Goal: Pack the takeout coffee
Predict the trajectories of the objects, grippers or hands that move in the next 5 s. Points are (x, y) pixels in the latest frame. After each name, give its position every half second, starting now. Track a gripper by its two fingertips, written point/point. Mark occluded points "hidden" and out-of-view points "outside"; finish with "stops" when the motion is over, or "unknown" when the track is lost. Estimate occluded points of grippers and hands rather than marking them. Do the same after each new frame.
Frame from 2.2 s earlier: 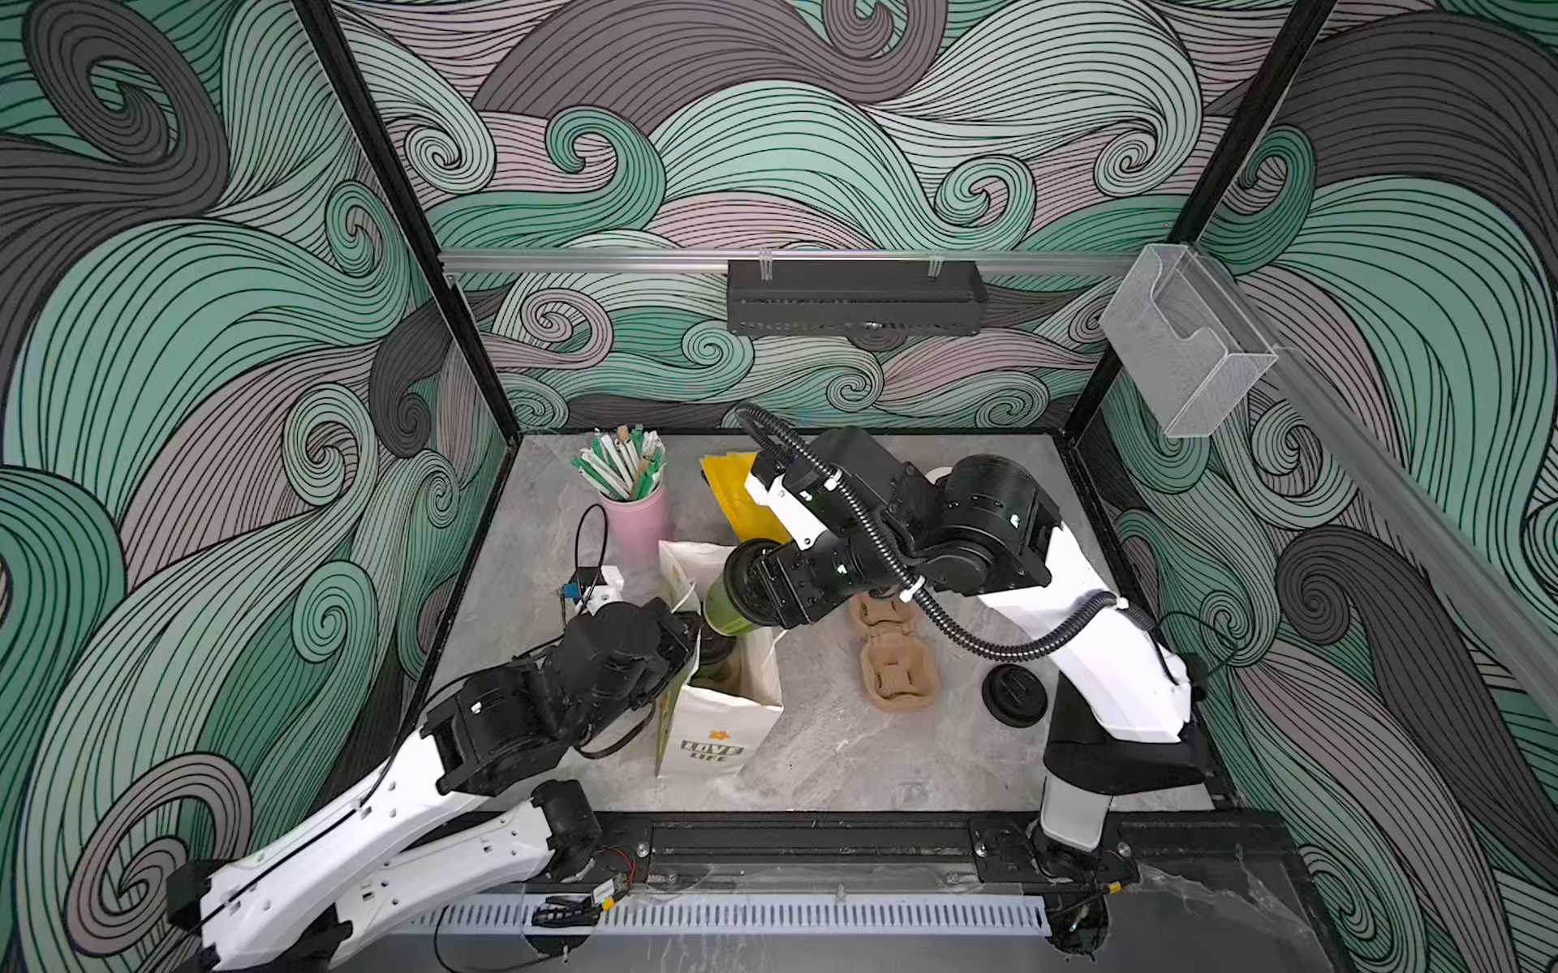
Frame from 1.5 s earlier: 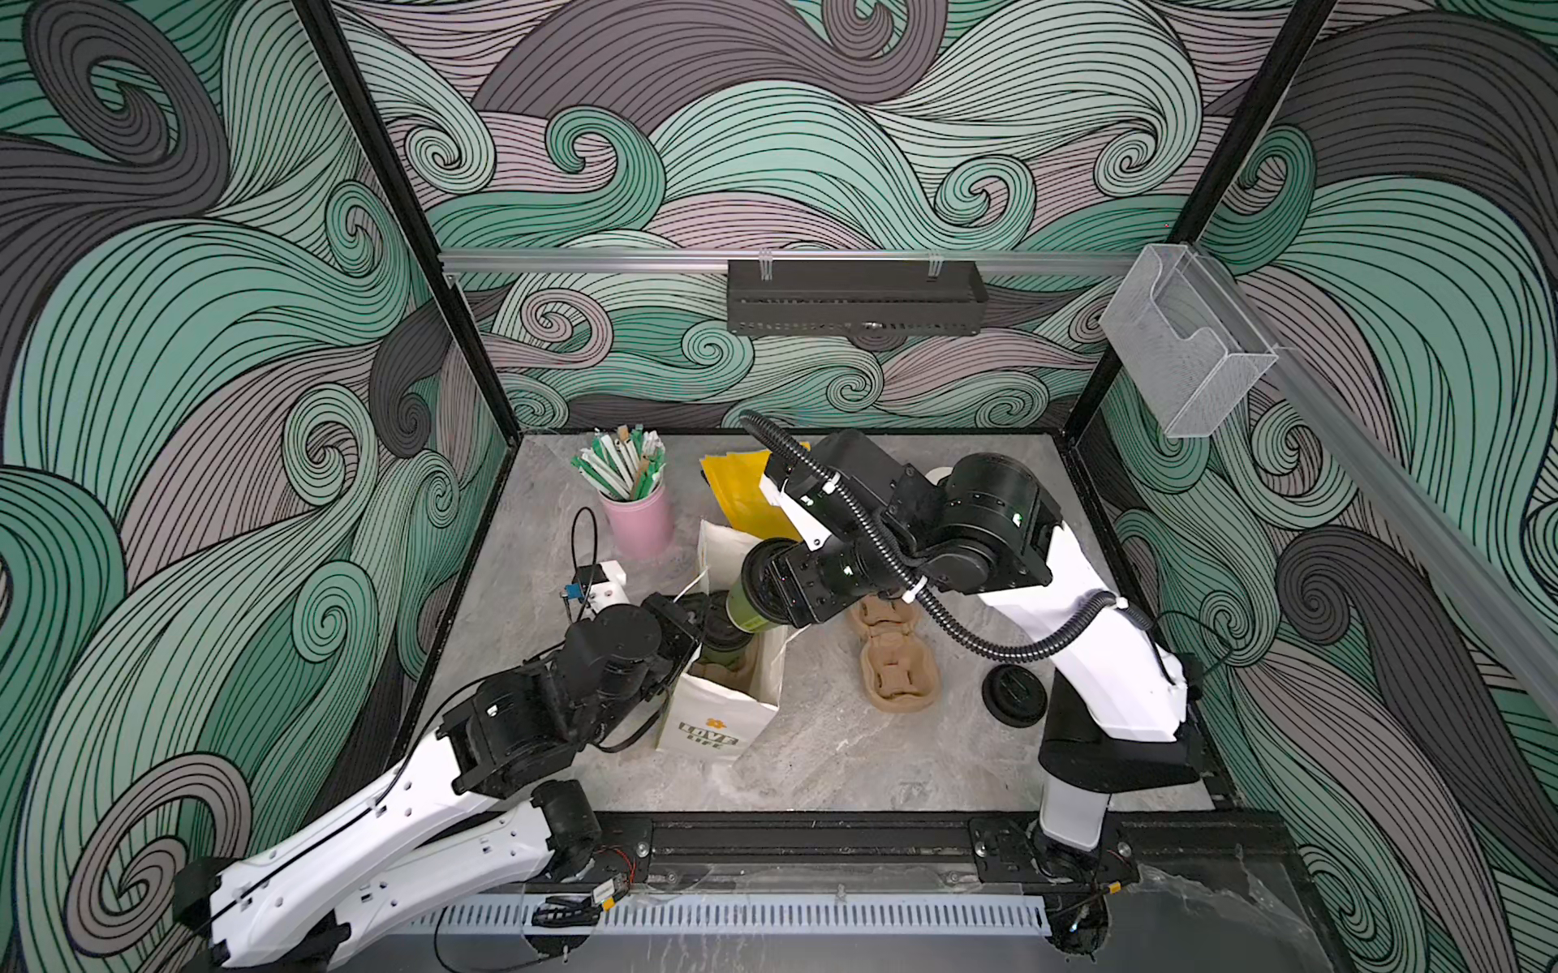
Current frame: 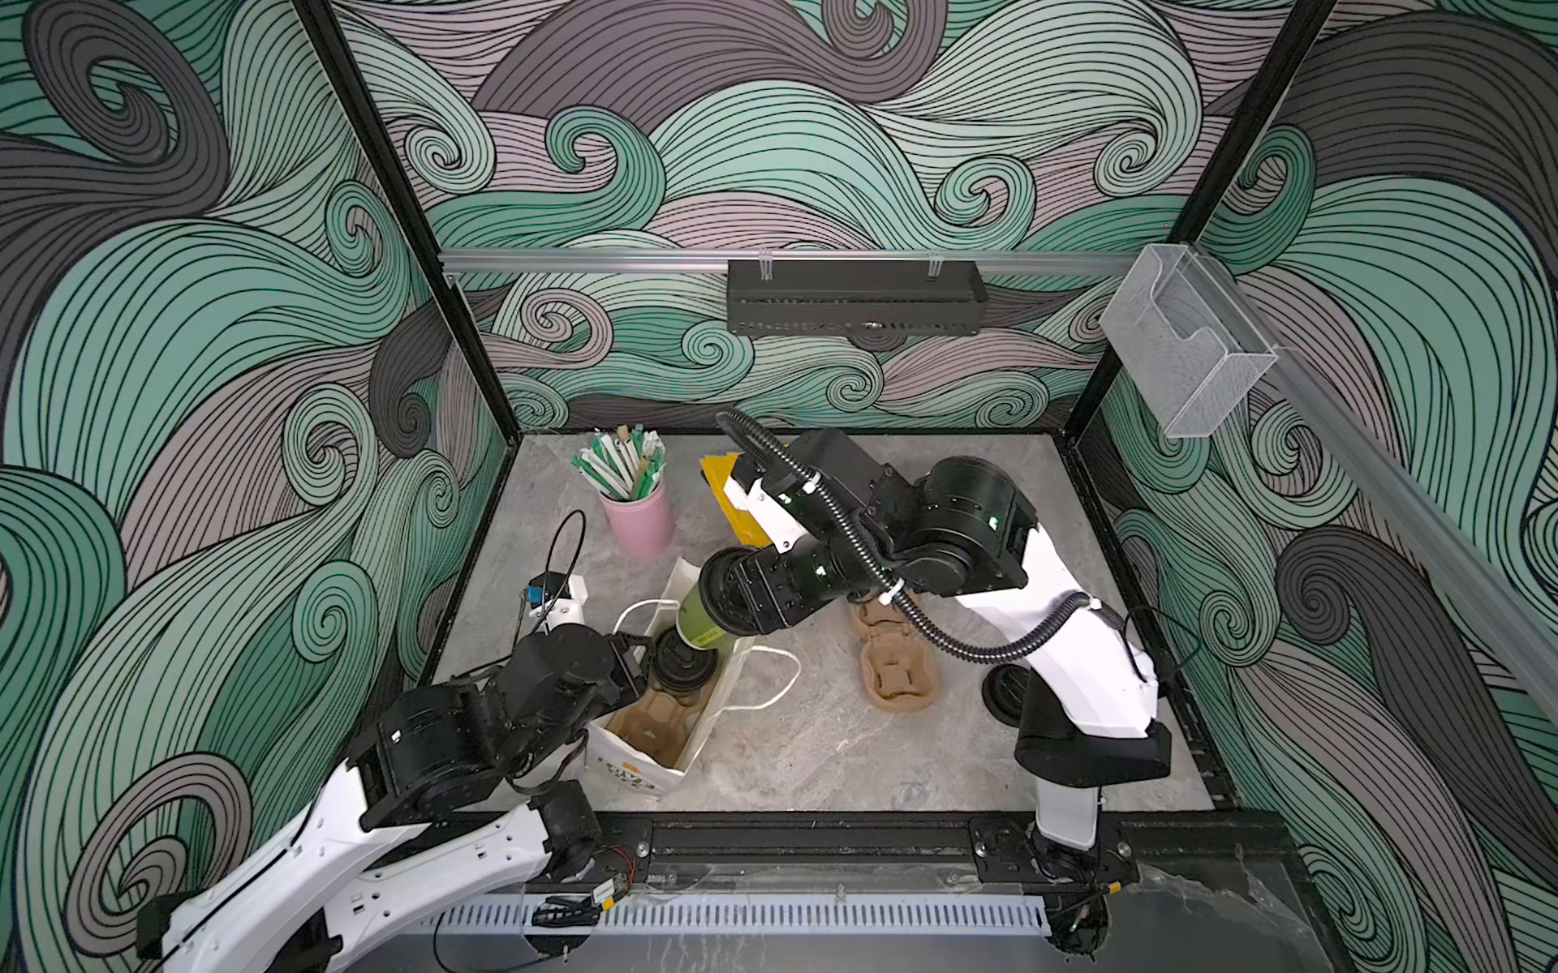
white paper bag: (667, 681) (655, 684) (648, 686) (643, 686) (643, 686) (643, 686) (647, 683) (667, 670) (694, 648) (720, 632) (728, 629)
green cup with black lid: (718, 603) (876, 601) (833, 667) stops
green cup with black lid: (682, 664) (665, 662) (660, 664) (657, 664) (657, 664) (657, 664) (661, 662) (677, 651) (700, 631) (716, 615) (717, 614)
brown pulp cup carrier: (665, 708) (657, 705) (652, 708) (650, 708) (650, 708) (650, 708) (654, 705) (676, 693) (702, 673) (726, 655) (733, 652)
robot's left gripper: (632, 652)/(653, 643) (622, 654)/(637, 646) (611, 659)/(627, 649) (606, 662)/(627, 648) (603, 663)/(626, 647) (602, 663)/(627, 647) (602, 664)/(627, 647) (604, 666)/(642, 645) (624, 670)/(672, 652) (580, 635)/(633, 615) (592, 599)/(656, 577)
robot's right gripper: (726, 603)/(771, 579) (873, 610)/(921, 592) (824, 671)/(866, 652) (811, 681)/(854, 662) (799, 654)/(862, 635) (713, 620)/(773, 614) (673, 641)/(717, 634) (706, 632)/(708, 632) (741, 594)/(743, 593) (751, 573)/(753, 572) (746, 565)/(757, 560)

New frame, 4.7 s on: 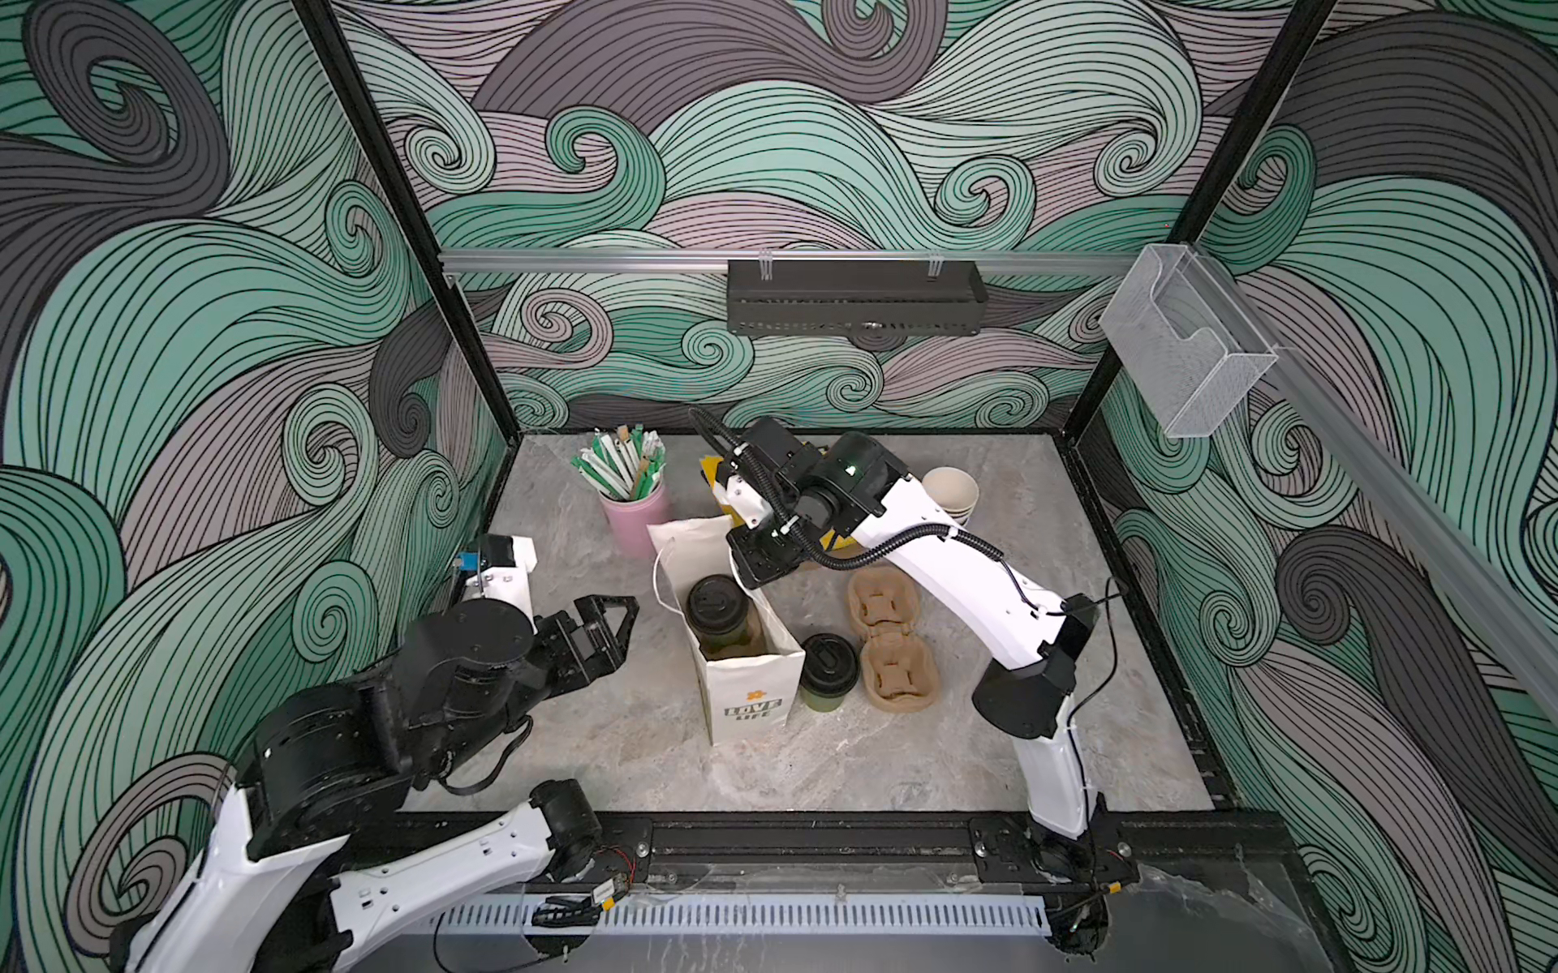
robot's left gripper: (580, 624)/(638, 603) (593, 591)/(655, 565) (646, 587)/(687, 569) (661, 594)/(670, 590) (660, 602)/(662, 601) (647, 619)/(661, 607) (634, 629)/(668, 598) (636, 613)/(675, 581) stops
robot's right gripper: (744, 574)/(745, 573) (743, 562)/(774, 550) (773, 550)/(813, 539) (802, 613)/(847, 597) (780, 601)/(790, 597) (771, 583)/(773, 583) (761, 578)/(768, 573) (808, 589)/(852, 567) (854, 678)/(911, 664) (818, 674)/(870, 654) (812, 674)/(857, 649)

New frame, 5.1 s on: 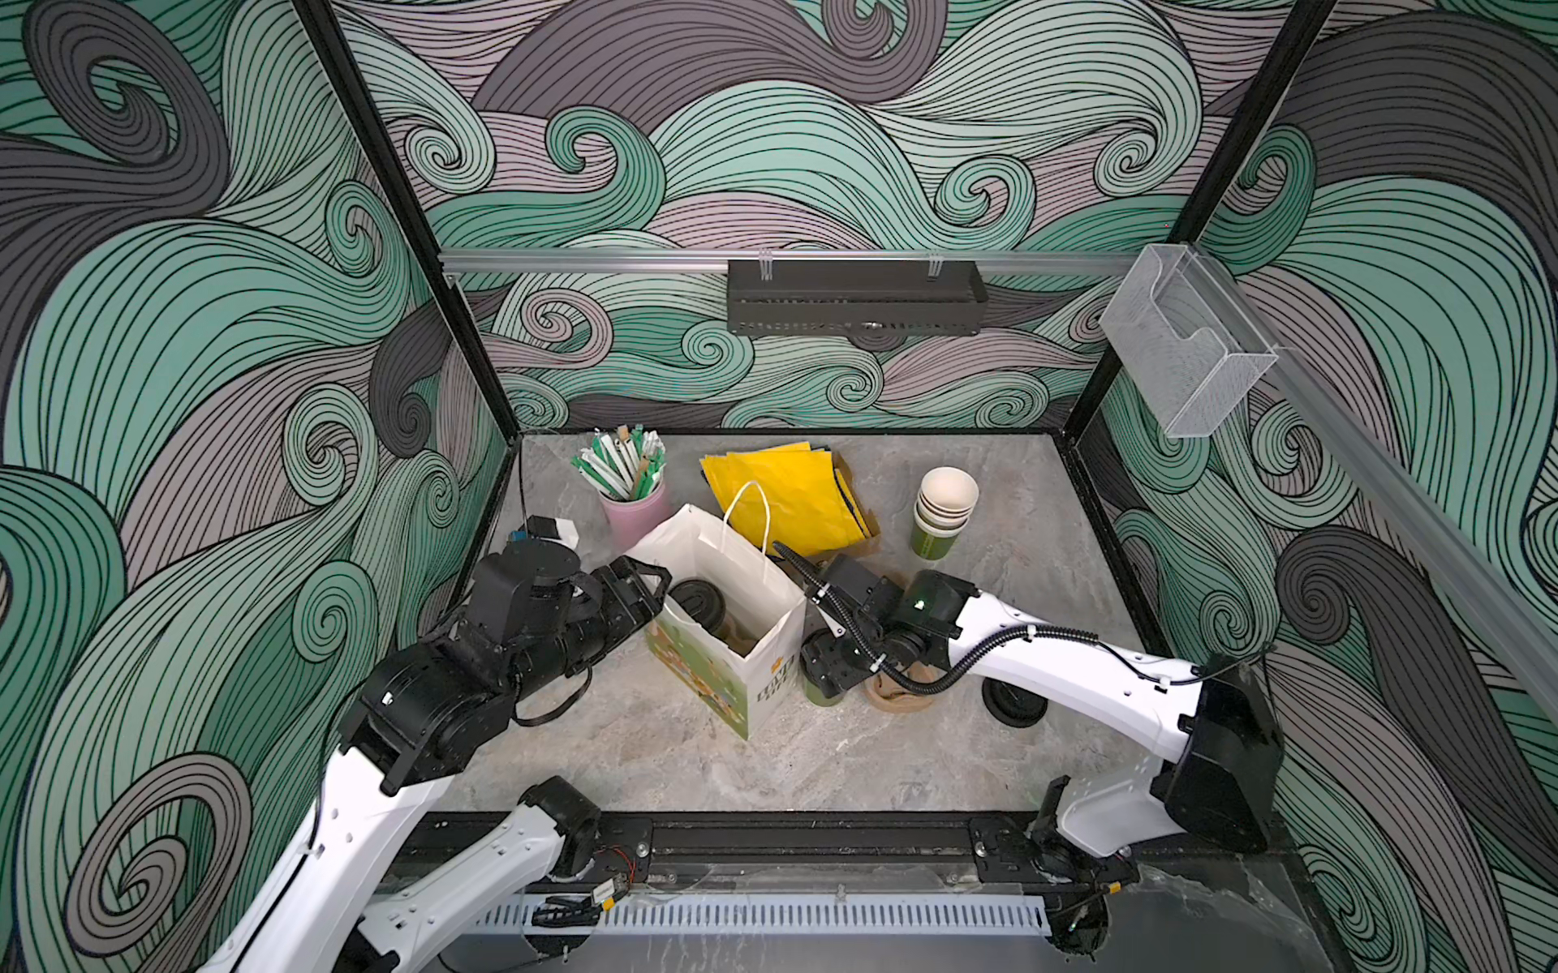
green cup with black lid: (828, 667) (840, 668) (855, 670) (862, 661) (839, 610) (815, 559) (779, 573) (746, 589) (734, 605) stops
robot's left gripper: (631, 605)/(668, 573) (631, 605)/(668, 573) (630, 604)/(667, 573) (626, 605)/(665, 571) (639, 600)/(671, 574) (654, 595)/(661, 589) (659, 598)/(661, 596) stops
robot's right gripper: (812, 674)/(858, 648) (813, 673)/(854, 650) (825, 674)/(863, 653) (869, 667)/(911, 648) (899, 611)/(942, 589) (827, 558)/(865, 535) (758, 577)/(798, 551) (735, 587)/(774, 561) (721, 605)/(758, 577) (715, 616)/(750, 587) (711, 618)/(745, 589)

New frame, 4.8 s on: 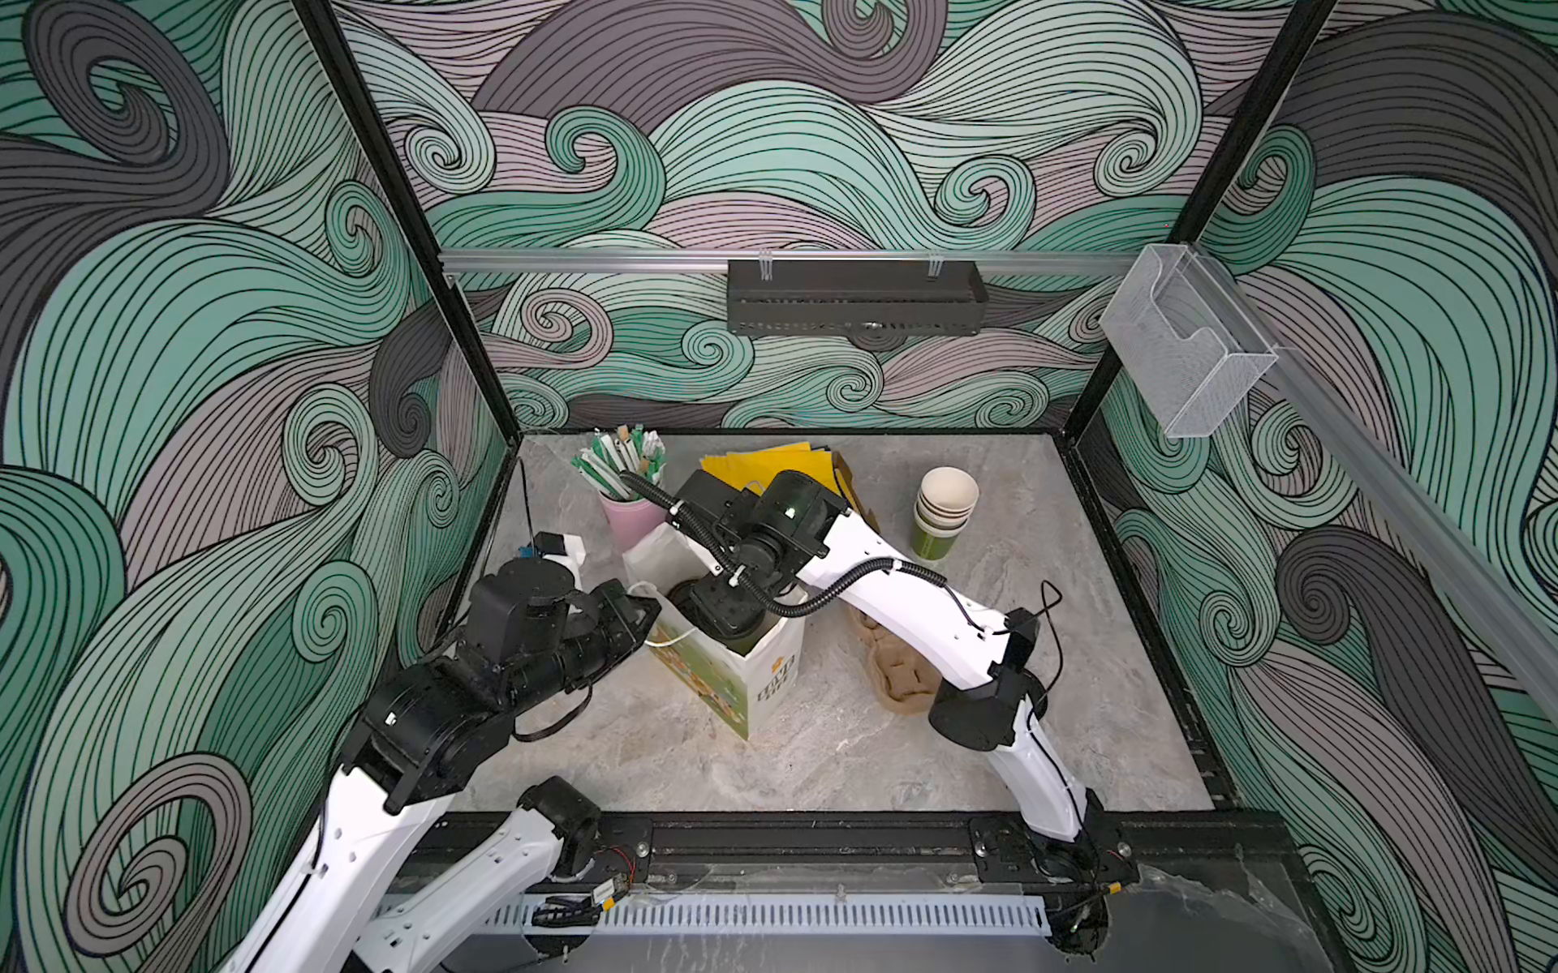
robot's right gripper: (715, 618)/(750, 589) (712, 629)/(746, 601) (711, 630)/(746, 603) (714, 640)/(748, 612) (714, 645)/(747, 618) (717, 657)/(749, 629) stops

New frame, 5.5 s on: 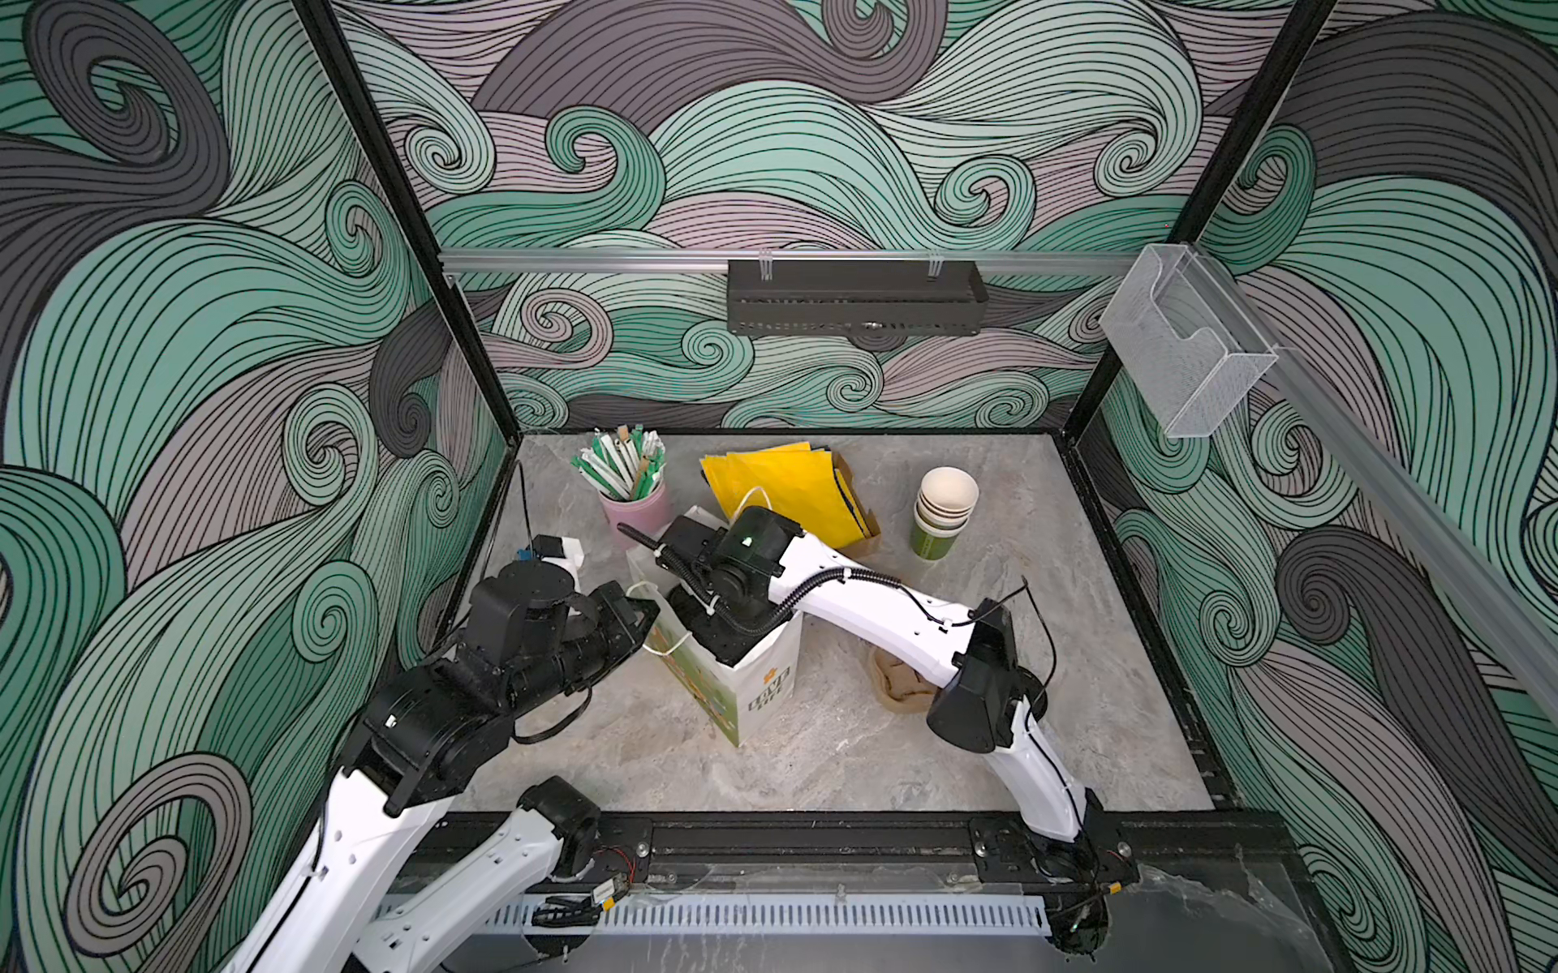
robot's left gripper: (655, 608)/(656, 606) (655, 610)/(656, 609) (655, 610)/(656, 609) (564, 589)/(606, 560) (608, 468)/(658, 449) (636, 440)/(666, 435) (634, 449)/(654, 447) (633, 451)/(650, 450) (638, 452)/(641, 452) (626, 442)/(628, 442) (592, 413)/(594, 413)
robot's right gripper: (714, 666)/(758, 632) (708, 651)/(757, 617) (702, 600)/(751, 571) (801, 542)/(853, 514) (860, 486)/(908, 488) (861, 505)/(903, 509) (869, 510)/(910, 515) (872, 512)/(914, 516) (872, 513)/(914, 517) (874, 512)/(916, 516) (888, 510)/(930, 515)

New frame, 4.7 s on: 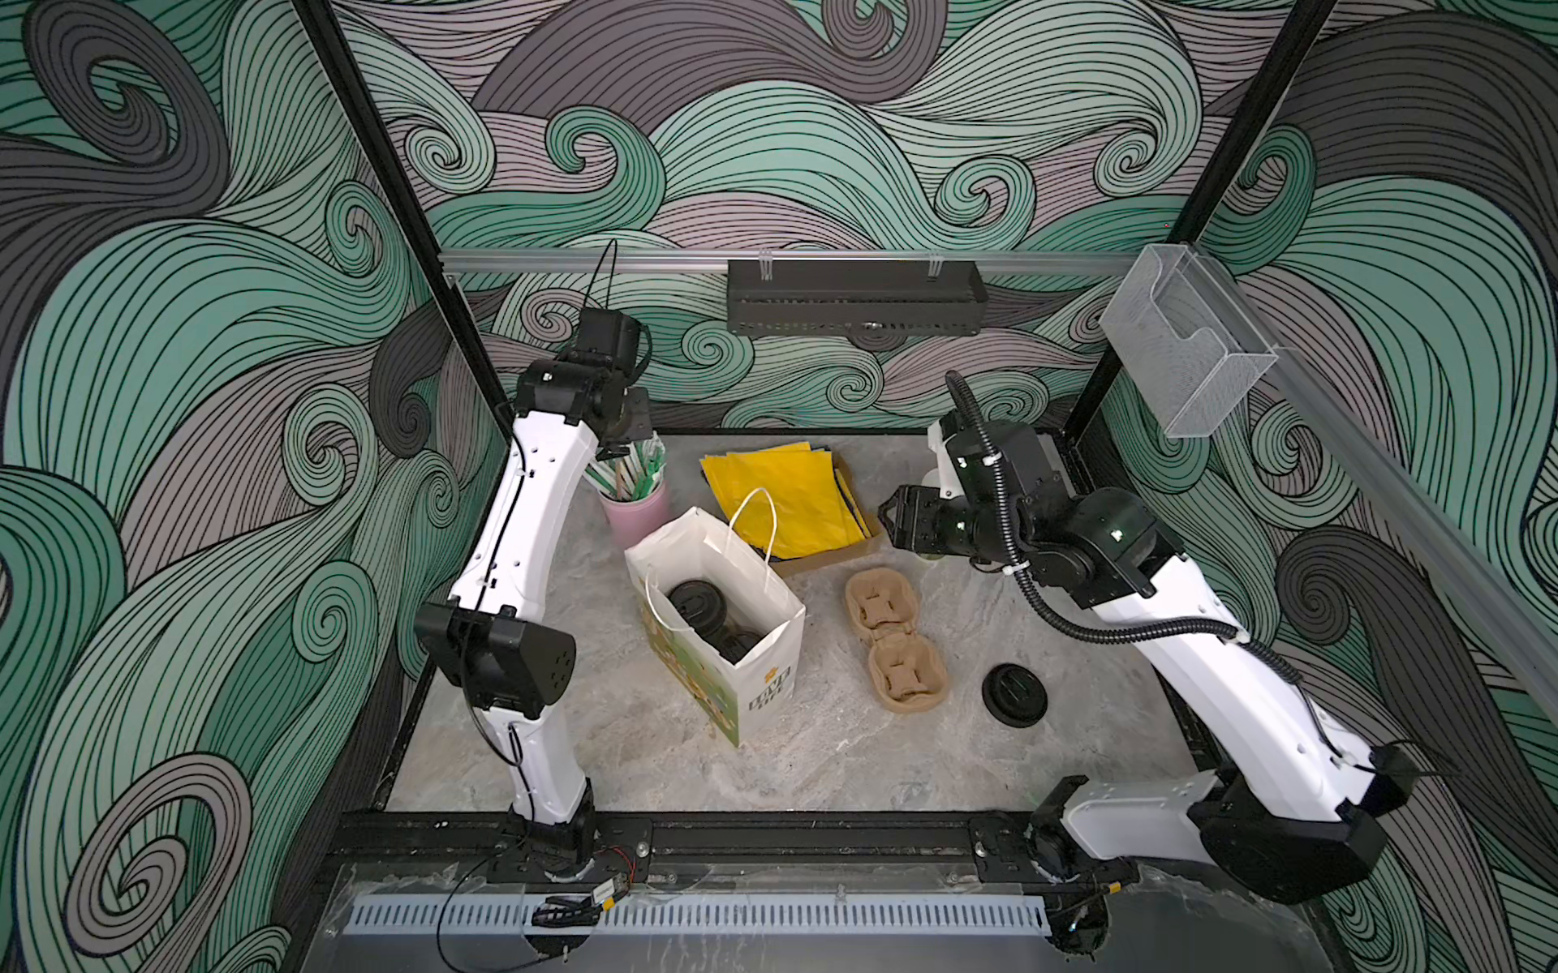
thin brown stirrer: (621, 450) (600, 434) (572, 442) (573, 502) (580, 542) (583, 538) (665, 488) (675, 541) hidden hidden hidden
robot's left gripper: (612, 425)/(615, 425) (577, 401)/(580, 401) (529, 394)/(531, 393) (532, 495)/(534, 493) (564, 525)/(566, 524) (552, 531)/(585, 500) (522, 537)/(561, 496) (531, 561)/(569, 518) (540, 551)/(579, 511) (566, 505)/(611, 482) (612, 492)/(643, 489)
robot's right gripper: (881, 512)/(923, 516) (890, 509)/(932, 512) (781, 502)/(814, 476) (621, 534)/(642, 488) (573, 556)/(578, 534) (573, 543)/(573, 540) (685, 476)/(687, 474) (682, 560)/(686, 557) (676, 614)/(690, 605) (699, 557)/(731, 537) (782, 528)/(814, 512)

